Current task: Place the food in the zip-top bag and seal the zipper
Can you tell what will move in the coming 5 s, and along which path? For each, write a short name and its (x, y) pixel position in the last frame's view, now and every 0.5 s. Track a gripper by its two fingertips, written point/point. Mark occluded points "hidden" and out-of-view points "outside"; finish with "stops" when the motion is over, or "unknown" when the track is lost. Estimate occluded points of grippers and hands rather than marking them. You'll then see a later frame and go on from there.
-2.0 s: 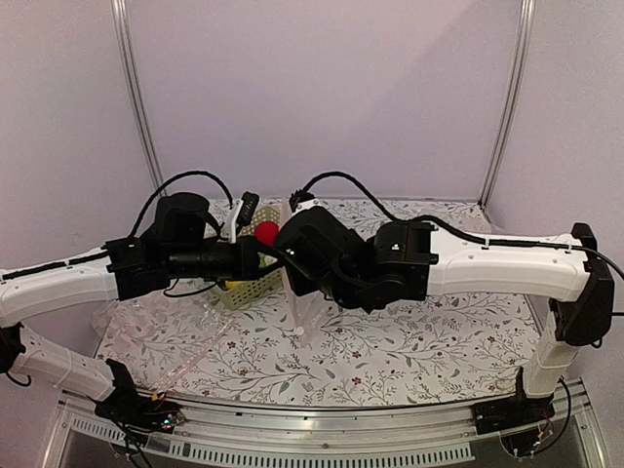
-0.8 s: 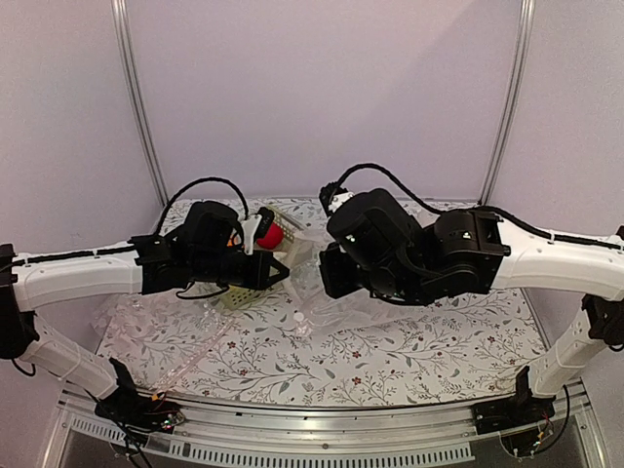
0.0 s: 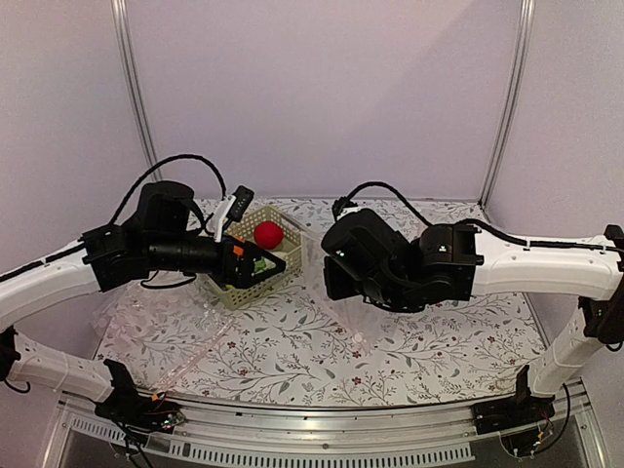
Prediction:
clear zip-top bag: (357, 283) (357, 283) (357, 283) (357, 283) (355, 283) (354, 283) (357, 275) (363, 263) (372, 257) (375, 255) (371, 261)
green cucumber: (253, 259) (254, 260) (254, 261) (254, 261) (253, 253) (252, 245) (259, 225) (275, 201) (303, 230) (310, 246) (309, 249)
robot's left gripper: (260, 256)/(284, 266) (234, 252)/(259, 249) (241, 260)/(264, 255) (246, 265)/(267, 262) (247, 273)/(263, 272) (247, 271)/(260, 270) (236, 239)/(248, 238) (266, 219)/(271, 219) (291, 247)/(290, 248) (299, 263)/(301, 265) (296, 263)/(300, 265)
robot's right gripper: (335, 263)/(335, 263) (334, 262)/(334, 262) (335, 261)/(335, 261) (333, 261)/(333, 261) (329, 262)/(329, 262) (328, 263)/(328, 263) (329, 262)/(329, 262) (344, 245)/(344, 245) (353, 237)/(353, 237) (358, 232)/(358, 232) (351, 238)/(351, 238)

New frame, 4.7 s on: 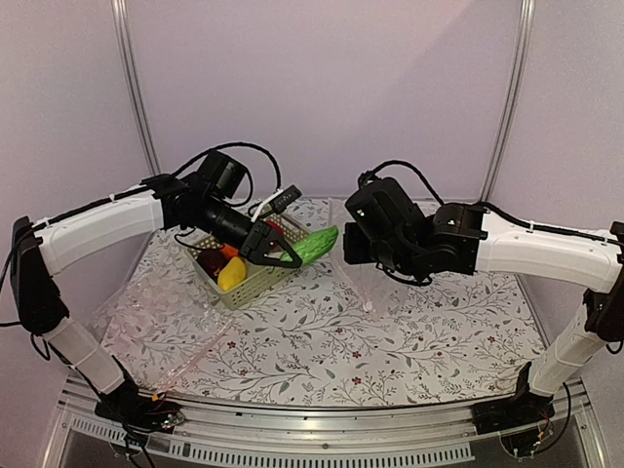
clear zip-top bag: (375, 255) (367, 265) (349, 270) (347, 272) stops
green cucumber: (309, 248) (308, 251) (307, 252) (329, 266) (352, 281) (371, 293) stops
dark purple-red fruit: (212, 262) (212, 262) (212, 262) (212, 262) (212, 262) (212, 262) (212, 262) (212, 262) (215, 261) (226, 262) (232, 263)
robot's left gripper: (297, 263)/(300, 265) (296, 266)/(301, 268) (294, 267)/(300, 269) (292, 266)/(302, 268) (293, 263)/(304, 267) (239, 200)/(256, 213) (198, 213)/(228, 209) (196, 243)/(224, 240) (200, 255)/(225, 251) (214, 260)/(237, 256) (216, 263)/(242, 260)
robot's right gripper: (356, 233)/(356, 233) (342, 241)/(342, 241) (320, 255)/(320, 255) (314, 253)/(314, 253) (314, 253)/(314, 253) (315, 253)/(315, 253) stops

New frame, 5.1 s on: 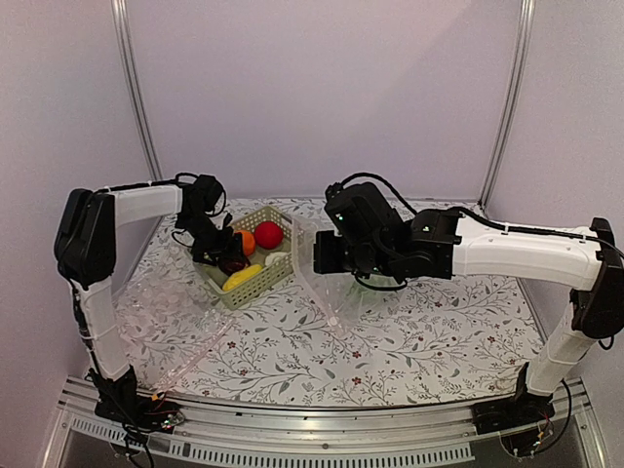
dark purple-red fruit: (232, 262) (233, 261) (232, 261) (232, 239) (248, 214) (283, 228) (301, 253) (313, 264) (347, 284) (369, 293) (369, 294)
robot's left gripper: (217, 264)/(243, 261) (218, 266)/(246, 263) (220, 266)/(245, 264) (217, 251)/(241, 249) (225, 209)/(243, 208) (281, 236)/(286, 245) (289, 252)/(300, 261) (287, 255)/(303, 262) (287, 255)/(303, 262) (278, 237)/(293, 249) (238, 223)/(263, 222)
robot's right gripper: (318, 249)/(318, 249) (318, 249)/(318, 249) (318, 249)/(318, 249) (318, 249)/(318, 249) (321, 245)/(321, 245) (327, 235)/(327, 235) (324, 235)/(324, 235) (319, 238)/(319, 238) stops

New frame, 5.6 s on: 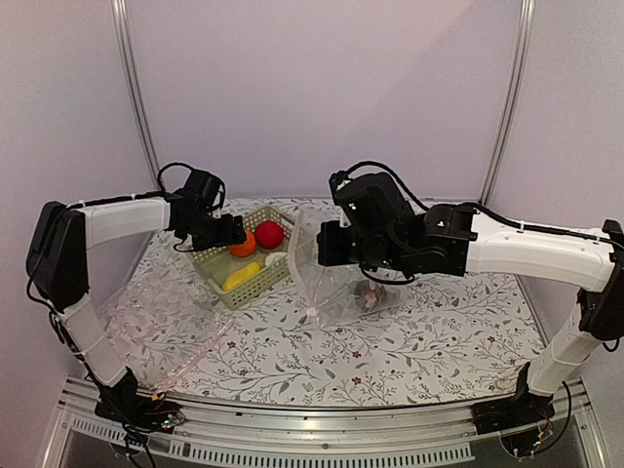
green cucumber: (369, 294) (369, 294) (369, 294) (366, 294) (361, 292) (354, 290) stops
orange: (242, 244) (242, 244) (243, 244) (239, 234) (235, 220) (239, 210) (278, 224) (297, 241) (299, 249) (299, 251) (303, 265)
robot's left gripper: (215, 244)/(244, 238) (224, 241)/(253, 236) (225, 243)/(253, 240) (228, 243)/(252, 241) (230, 238)/(253, 235) (218, 209)/(242, 204) (278, 217)/(286, 224) (298, 239)/(304, 249) (288, 246)/(304, 256) (288, 249)/(306, 258) (291, 248)/(310, 259)

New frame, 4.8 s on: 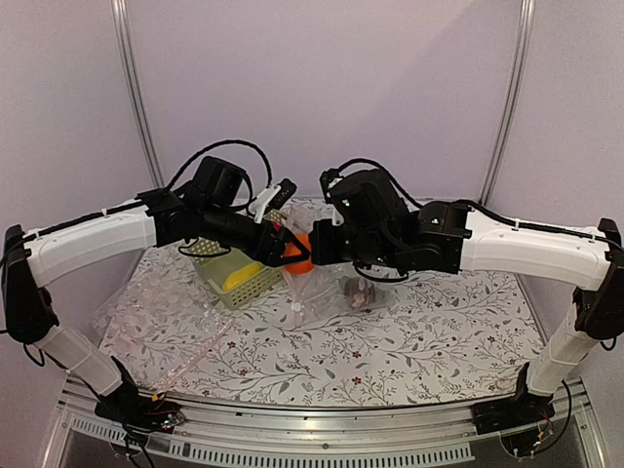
orange: (299, 254) (320, 277) (340, 291) (344, 289) (346, 289) stops
yellow mango: (241, 277) (241, 277) (241, 277) (241, 277) (241, 277) (241, 277) (239, 276) (238, 276) (238, 275) (240, 265) (242, 239)
robot's left gripper: (290, 247)/(308, 256) (290, 249)/(312, 260) (258, 214)/(279, 235) (239, 219)/(269, 225) (233, 250)/(255, 256) (228, 267)/(247, 274) (228, 271)/(244, 277) (229, 271)/(244, 277) (230, 272)/(245, 277) (232, 270)/(244, 275) (229, 235)/(241, 238)
robot's right gripper: (311, 238)/(311, 238) (310, 238)/(310, 238) (317, 238)/(317, 238) (321, 235)/(321, 235) (327, 234)/(327, 234) stops

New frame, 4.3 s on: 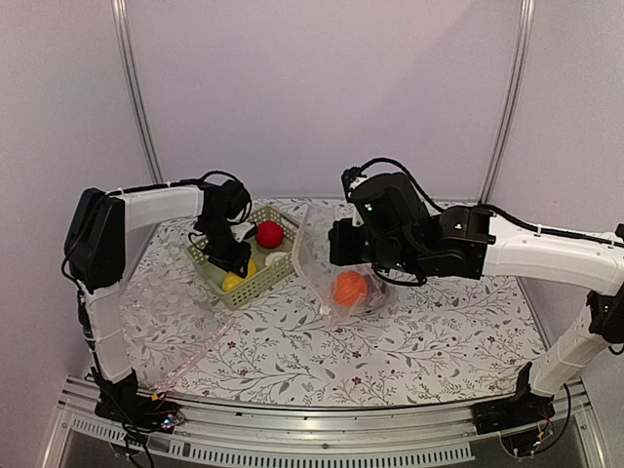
clear zip-top bag: (340, 268) (340, 268) (339, 268) (337, 266) (335, 267) (330, 269) (323, 273) stops
dark purple-red fruit: (369, 292) (369, 292) (368, 292) (366, 290) (364, 290) (360, 291) (352, 293) (352, 294) (357, 295) stops
orange: (349, 290) (349, 290) (348, 289) (344, 289) (341, 289) (335, 290) (325, 292) (326, 292) (334, 293) stops
yellow mango: (239, 275) (241, 250) (255, 233) (287, 230) (303, 239) (305, 252) (298, 261) (300, 262) (310, 272) stops
robot's left gripper: (232, 272)/(244, 277) (229, 251)/(241, 255) (242, 219)/(251, 221) (273, 226)/(277, 233) (291, 237)/(297, 241) (298, 248)/(305, 252) (291, 249)/(302, 255) (288, 246)/(305, 256) (241, 197)/(263, 218) (227, 200)/(254, 199) (233, 219)/(261, 210)
robot's right gripper: (331, 235)/(331, 235) (331, 235)/(331, 235) (331, 235)/(331, 235) (326, 231)/(326, 231) (324, 233)/(324, 233) (312, 233)/(312, 233) (299, 240)/(299, 240) (301, 239)/(301, 239) (307, 240)/(307, 240) stops

